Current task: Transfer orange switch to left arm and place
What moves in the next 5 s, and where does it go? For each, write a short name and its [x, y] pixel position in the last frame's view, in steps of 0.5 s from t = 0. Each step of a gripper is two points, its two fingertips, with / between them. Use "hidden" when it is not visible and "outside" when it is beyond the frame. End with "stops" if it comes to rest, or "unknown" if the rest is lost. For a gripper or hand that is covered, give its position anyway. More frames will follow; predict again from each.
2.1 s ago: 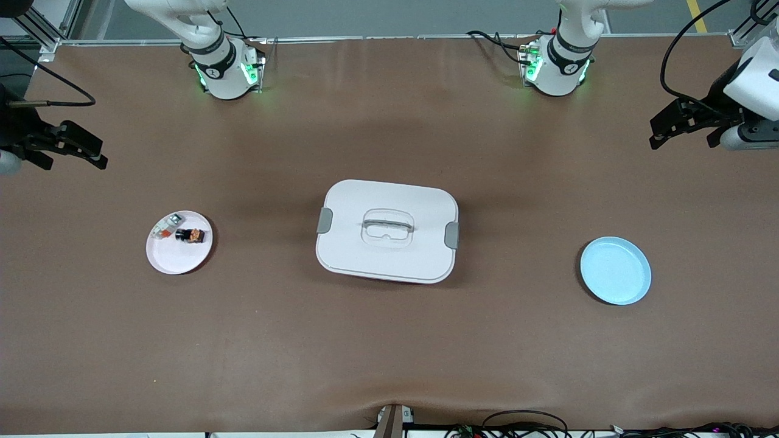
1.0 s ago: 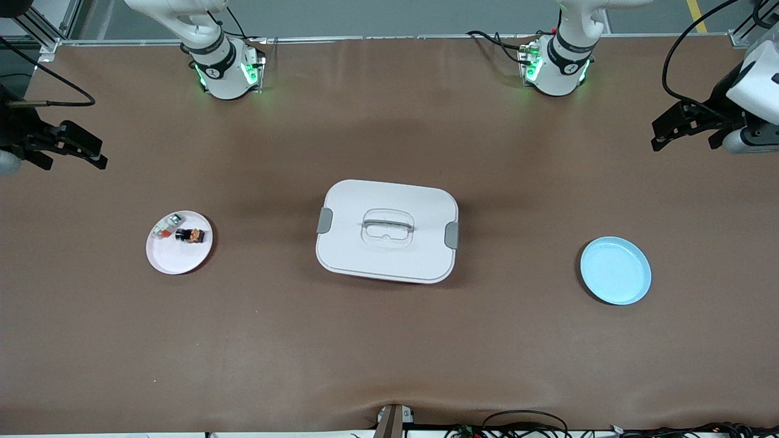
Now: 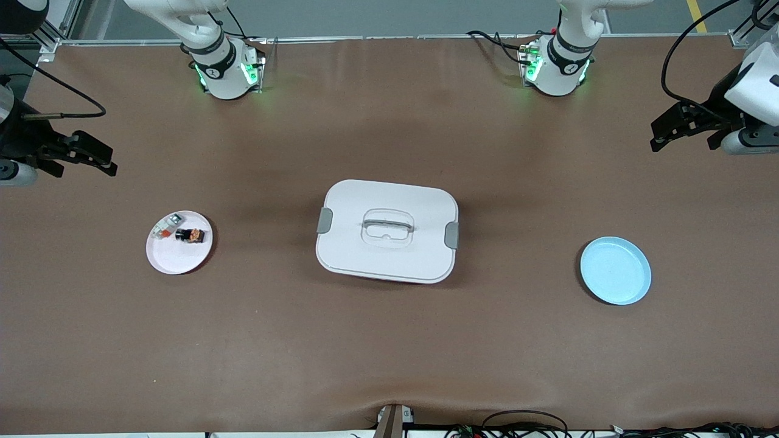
robot's right gripper: [64, 172]/[113, 171] [80, 183]/[127, 183] [112, 210]/[152, 211] [141, 218]/[176, 219] [150, 226]/[183, 228] [162, 233]/[193, 235] [166, 236]/[197, 238] [169, 236]/[199, 238] [170, 236]/[200, 238] stops

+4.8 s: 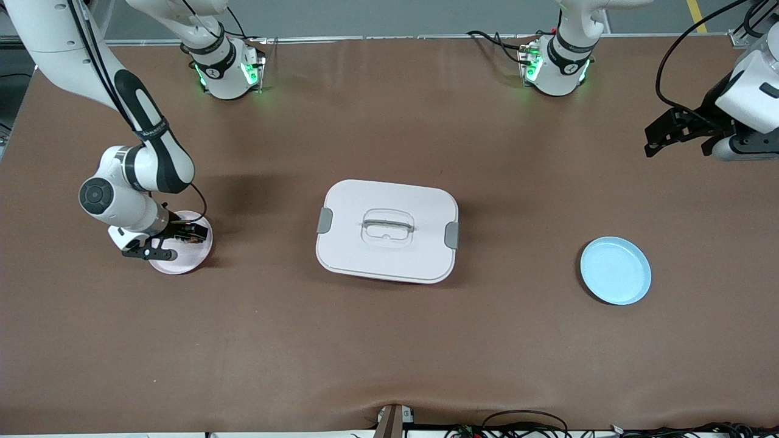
orange and black switch: [190, 235] [190, 235] [181, 226] [195, 209] [239, 182] [312, 156] [378, 143] [421, 151] [436, 155] stops
robot's left gripper: [649, 153]/[701, 152] [650, 153]/[702, 152] [651, 153]/[703, 151] [649, 155]/[701, 153] [647, 155]/[699, 154] [644, 161]/[695, 160] [640, 161]/[691, 161] [605, 155]/[653, 158] [531, 153]/[569, 163] [470, 146]/[502, 156] [434, 135]/[463, 146]
robot's right gripper: [172, 235]/[202, 237] [177, 236]/[199, 237] [169, 237]/[193, 237] [170, 211]/[195, 211] [225, 175]/[248, 183] [312, 131]/[335, 146] [371, 133]/[389, 154] [420, 135]/[435, 159] [434, 139]/[447, 164] stops

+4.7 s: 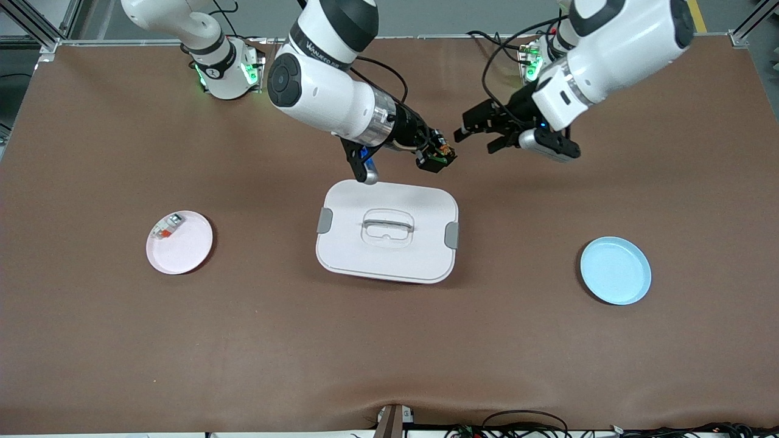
orange and black switch: [439, 152] [439, 152] [439, 152] [440, 153] [441, 155] [455, 163] [484, 176] [533, 195] [583, 213] [622, 226] [637, 234]
robot's left gripper: [456, 138]/[487, 149] [430, 138]/[458, 148] [424, 148]/[441, 153] [426, 151]/[438, 155] [427, 152]/[438, 155] [435, 156]/[445, 160] [474, 181]/[485, 184] [512, 195]/[525, 197] [574, 212]/[589, 214] [614, 224]/[629, 228] [630, 229]/[644, 236]
robot's right gripper: [436, 137]/[450, 161] [436, 137]/[450, 161] [436, 138]/[449, 162] [436, 139]/[449, 164] [436, 140]/[450, 164] [437, 139]/[453, 170] [422, 136]/[440, 170] [338, 138]/[366, 164] [279, 157]/[314, 170] [203, 176]/[243, 180] [155, 189]/[197, 188]

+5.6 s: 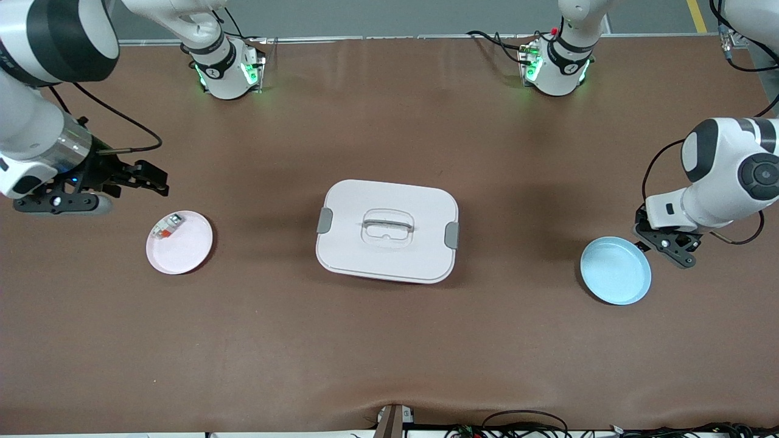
orange and black switch: [644, 241] [637, 252] [626, 267] [619, 271] [614, 274] stops
robot's left gripper: [641, 234]/[653, 243] [633, 245]/[643, 255] [624, 264]/[633, 274] [615, 268]/[623, 278] [611, 265]/[624, 284] [615, 266]/[646, 290] [636, 266]/[678, 278] [659, 255]/[704, 252] [678, 233]/[725, 224] [678, 206]/[731, 195] [673, 170]/[727, 162]
robot's right gripper: [122, 193]/[166, 192] [100, 193]/[146, 192] [74, 185]/[122, 186] [71, 183]/[119, 184] [58, 183]/[105, 186] [45, 182]/[92, 186] [43, 172]/[90, 176] [49, 171]/[97, 174] [48, 169]/[96, 172] [44, 167]/[92, 171] [38, 169]/[86, 173]

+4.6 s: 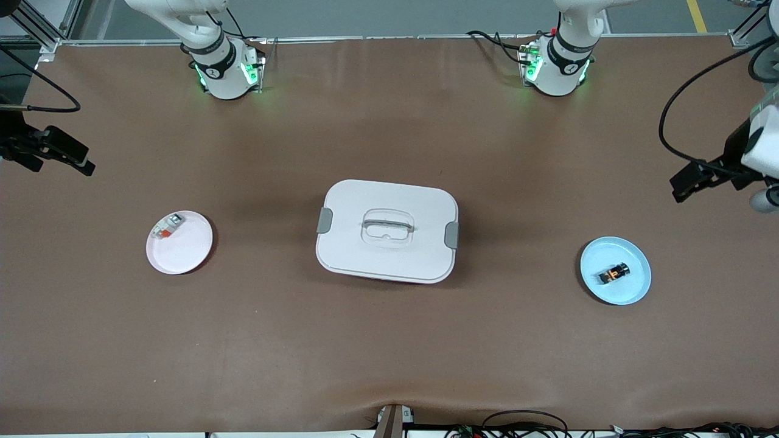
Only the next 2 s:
robot's left gripper: [678, 198]/[732, 186] [669, 167]/[723, 160] [651, 150]/[703, 147] [656, 144]/[709, 141] [655, 140]/[708, 137]

